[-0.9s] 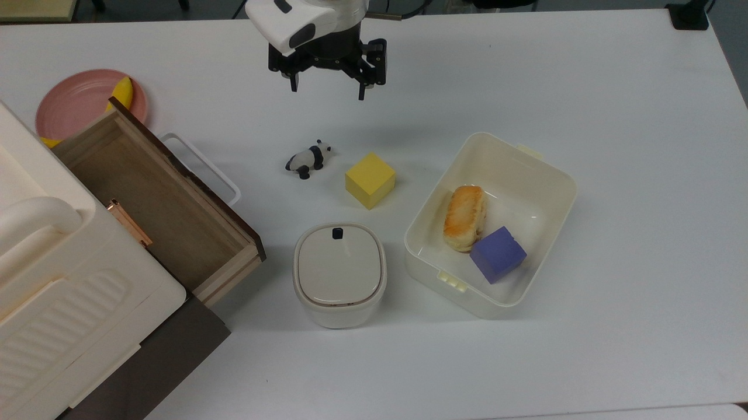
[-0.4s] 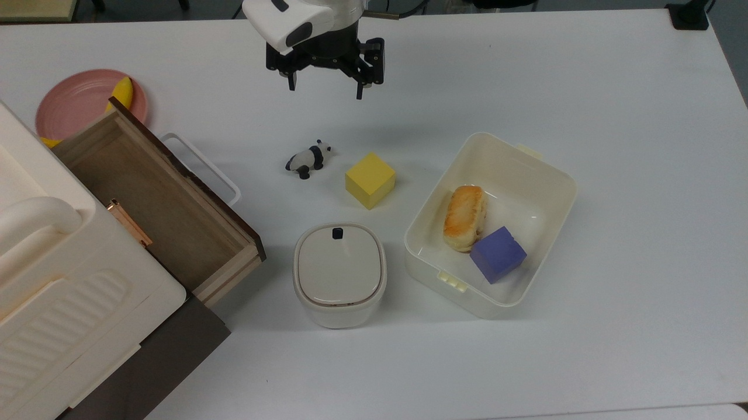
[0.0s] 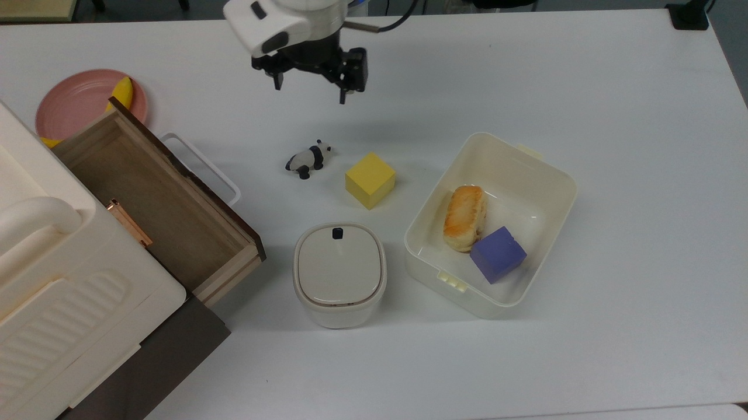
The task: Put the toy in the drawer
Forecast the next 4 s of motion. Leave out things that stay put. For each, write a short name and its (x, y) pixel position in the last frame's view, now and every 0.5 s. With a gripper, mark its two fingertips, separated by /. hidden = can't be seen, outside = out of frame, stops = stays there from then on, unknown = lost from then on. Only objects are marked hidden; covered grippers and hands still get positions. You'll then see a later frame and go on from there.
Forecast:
black and white toy panda: (309, 160) (309, 160) (309, 160) (307, 158) (305, 158) (282, 153) (205, 157) (157, 181) (143, 212)
gripper: (282, 87)/(340, 98) (274, 105)/(321, 128) (272, 127)/(312, 153) (292, 149)/(315, 163) (300, 155)/(313, 163) (277, 147)/(292, 155) (202, 144)/(214, 152) (146, 174)/(154, 183) (131, 187)/(141, 201)

